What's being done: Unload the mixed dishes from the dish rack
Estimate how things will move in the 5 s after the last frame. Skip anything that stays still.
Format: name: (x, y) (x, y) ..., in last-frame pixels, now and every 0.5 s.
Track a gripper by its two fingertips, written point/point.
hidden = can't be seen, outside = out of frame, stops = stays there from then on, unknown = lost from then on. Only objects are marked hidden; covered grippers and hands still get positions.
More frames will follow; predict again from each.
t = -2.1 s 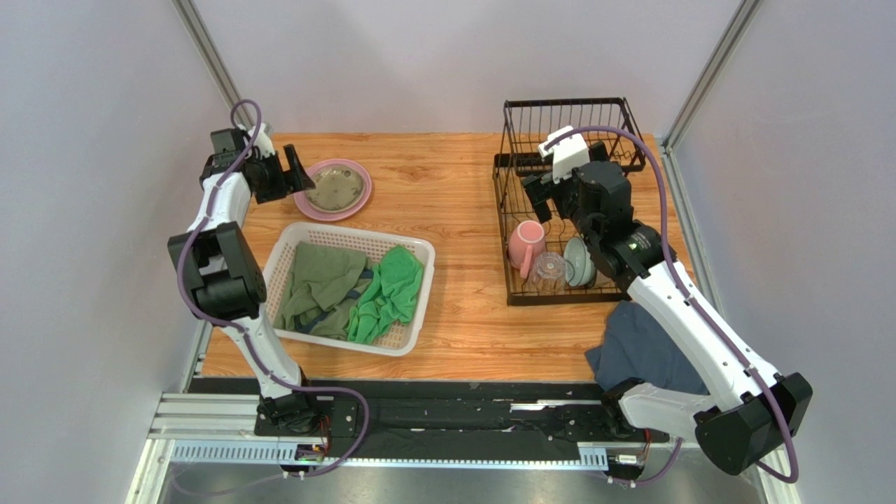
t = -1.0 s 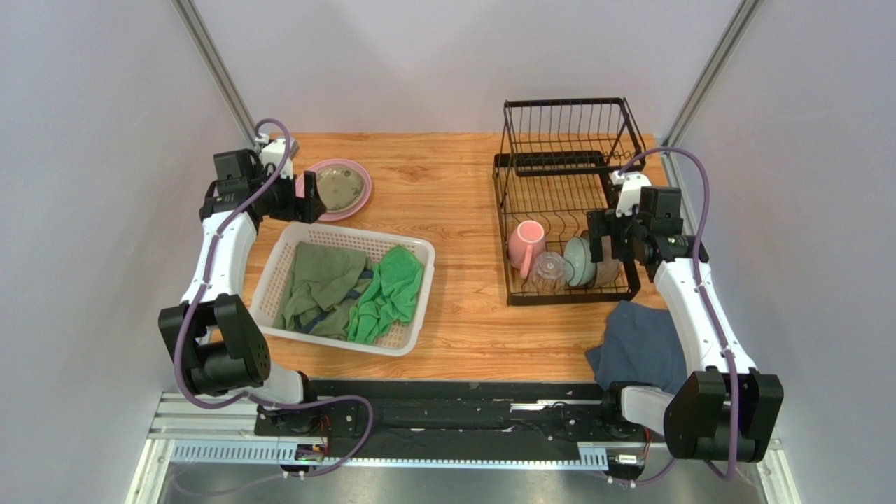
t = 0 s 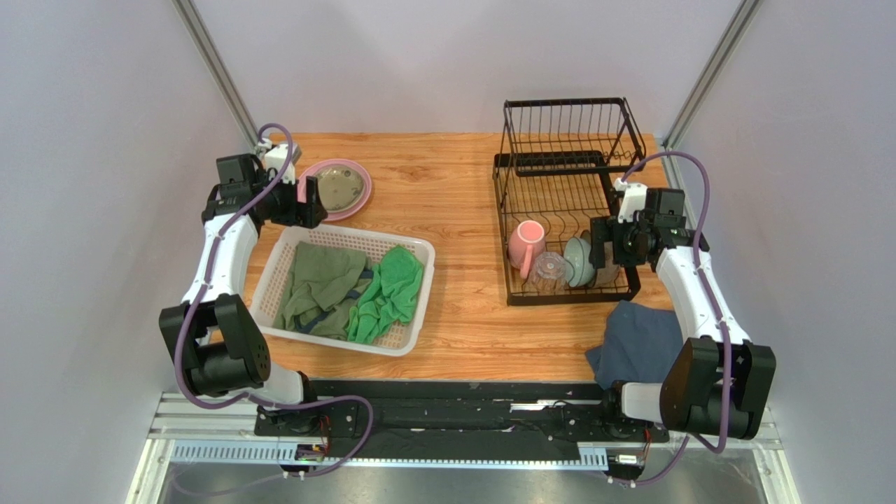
brown bowl with beige interior: (605, 260) (605, 260) (604, 260) (602, 257) (607, 254) (613, 245) (616, 229) (614, 313) (582, 339) stops
clear drinking glass: (549, 272) (549, 272) (549, 272) (549, 272) (549, 272) (549, 272) (549, 272) (556, 259) stops
robot's left gripper: (296, 209)/(327, 214) (294, 206)/(326, 213) (293, 205)/(325, 212) (293, 205)/(325, 212) (293, 205)/(325, 212) (293, 205)/(325, 212) (314, 197)/(342, 210) (363, 193)/(386, 217) (380, 197)/(401, 222) (376, 203)/(399, 227) (370, 208)/(394, 233)
robot's right gripper: (591, 259)/(628, 255) (590, 263)/(624, 256) (592, 265)/(624, 260) (592, 267)/(619, 262) (595, 265)/(623, 261) (607, 254)/(638, 249) (609, 238)/(640, 231) (604, 221)/(611, 218) (591, 255)/(605, 248) (594, 311)/(616, 290) (594, 332)/(611, 315)

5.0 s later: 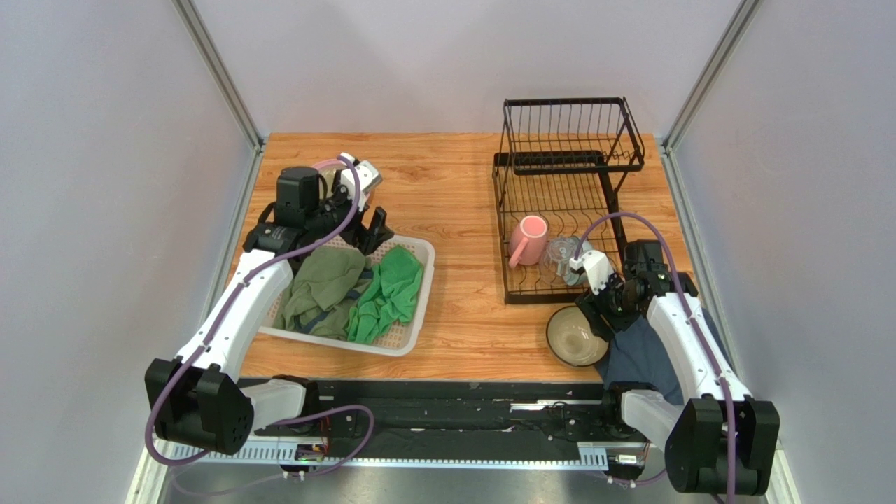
brown bowl with beige interior: (577, 336) (580, 338) (583, 335) (558, 306) (531, 259) (519, 240) (514, 239) (508, 236) (482, 244) (442, 205) (422, 171)
robot's left gripper: (370, 209)/(394, 233) (368, 213)/(392, 237) (370, 214)/(394, 239) (398, 216)/(418, 245) (443, 211)/(464, 239) (469, 217)/(493, 242) (487, 217)/(508, 237) (493, 220)/(495, 222) (474, 233)/(477, 237) (424, 197)/(428, 199) (404, 168)/(408, 168)
robot's right gripper: (594, 332)/(611, 316) (598, 330)/(603, 325) (601, 318)/(602, 318) (580, 287)/(580, 287) (551, 243)/(552, 242) (542, 224)/(543, 224) (534, 227)/(535, 226) (533, 226)/(534, 225) (517, 228)/(549, 209) (521, 229)/(554, 209) (531, 224)/(566, 204)

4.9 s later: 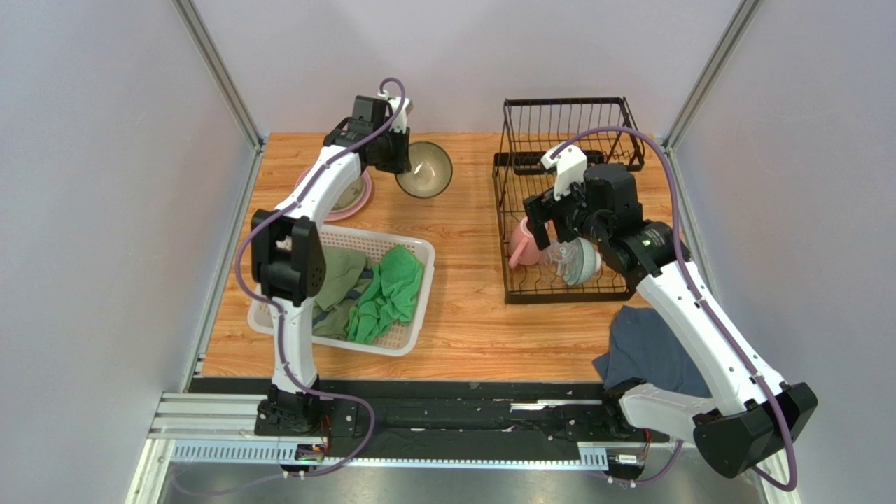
brown bowl with beige interior: (423, 169) (413, 179) stops
robot's left gripper: (406, 167)/(409, 168) (399, 182)/(402, 182) (399, 187)/(403, 187) (395, 187)/(398, 187) (393, 188)/(398, 188) (390, 191)/(405, 189) (379, 181)/(406, 179) (372, 180)/(401, 181) (365, 182)/(395, 185) stops
robot's right gripper: (529, 225)/(565, 204) (538, 229)/(573, 209) (539, 230)/(575, 209) (553, 241)/(590, 222) (570, 252)/(608, 236) (582, 257)/(620, 243) (579, 267)/(617, 254) (580, 272)/(614, 259) (579, 273)/(609, 263) (578, 277)/(606, 269) (582, 273)/(609, 260)

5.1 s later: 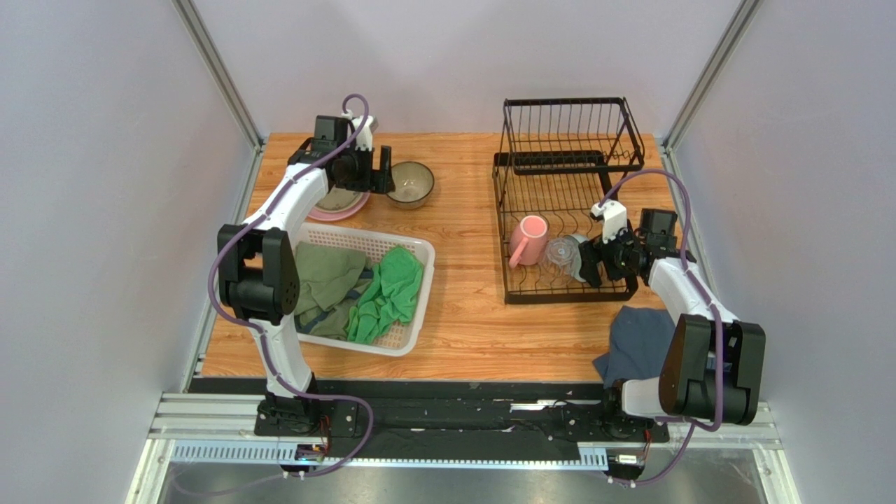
pale green bowl: (584, 259) (581, 258) (581, 258) (585, 257) (587, 255) (596, 245) (595, 230) (564, 234) (538, 241) (528, 248) (522, 249)
robot's left gripper: (364, 185)/(393, 188) (363, 184)/(392, 187) (363, 184)/(392, 187) (363, 184)/(392, 187) (363, 186)/(392, 189) (367, 176)/(395, 182) (404, 179)/(425, 197) (450, 179)/(468, 209) (492, 200)/(506, 238) (505, 213)/(517, 252) (508, 229)/(511, 236)
robot's right gripper: (581, 273)/(608, 258) (578, 271)/(603, 254) (575, 269)/(598, 253) (581, 267)/(600, 253) (587, 262)/(607, 249) (598, 253)/(620, 239) (596, 240)/(619, 225) (568, 245)/(586, 227) (543, 252)/(559, 233) (530, 260)/(544, 240) (528, 262)/(541, 241)

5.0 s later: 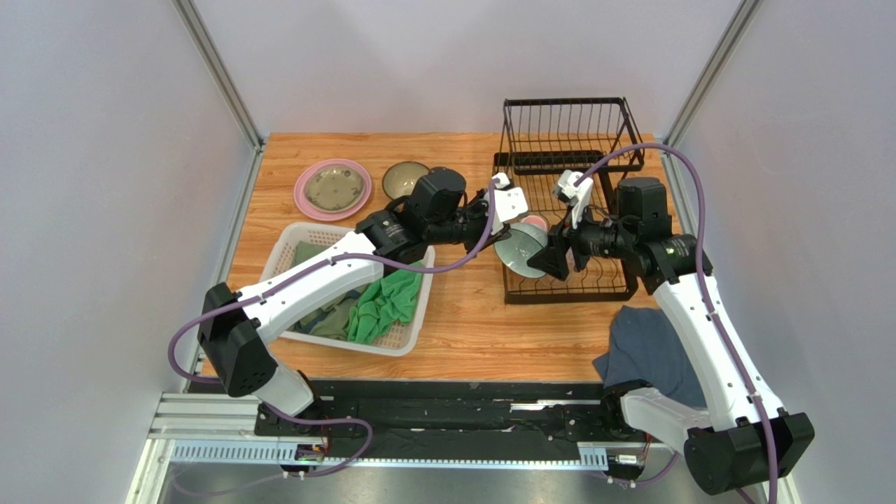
pale green bowl: (522, 249) (519, 253) (496, 236) (434, 187) (415, 170) (410, 177) stops
robot's left gripper: (508, 230)/(510, 235) (507, 231)/(508, 233) (481, 213)/(482, 215) (415, 173)/(416, 174) (397, 157)/(398, 158) (394, 172)/(396, 173) (390, 172)/(394, 174) (390, 168)/(395, 171) (386, 164)/(394, 169) (380, 163)/(395, 172) (377, 157)/(398, 170)
robot's right gripper: (528, 262)/(541, 241) (525, 266)/(541, 243) (527, 268)/(550, 234) (531, 263)/(558, 231) (535, 267)/(564, 235) (537, 271)/(566, 239) (537, 271)/(566, 240) (537, 274)/(565, 243) (536, 278)/(564, 248) stops

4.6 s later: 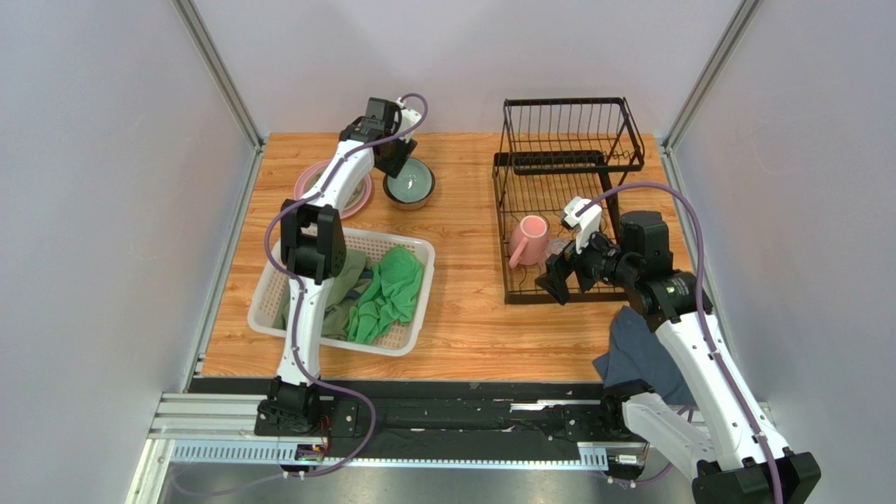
robot's left gripper: (379, 162)/(396, 172) (376, 156)/(398, 170) (377, 155)/(399, 170) (378, 153)/(400, 169) (380, 160)/(401, 176) (378, 163)/(400, 179) (375, 142)/(400, 158) (374, 150)/(399, 166) (374, 153)/(399, 169) (374, 157)/(399, 173) (374, 163)/(399, 178)
robot's right gripper: (536, 280)/(563, 251) (535, 281)/(562, 252) (535, 283)/(562, 254) (535, 283)/(561, 255) (535, 284)/(561, 256) (536, 284)/(563, 256) (542, 277)/(573, 251) (551, 264)/(586, 242) (549, 265)/(583, 244) (546, 266)/(577, 245) (547, 265)/(570, 248)

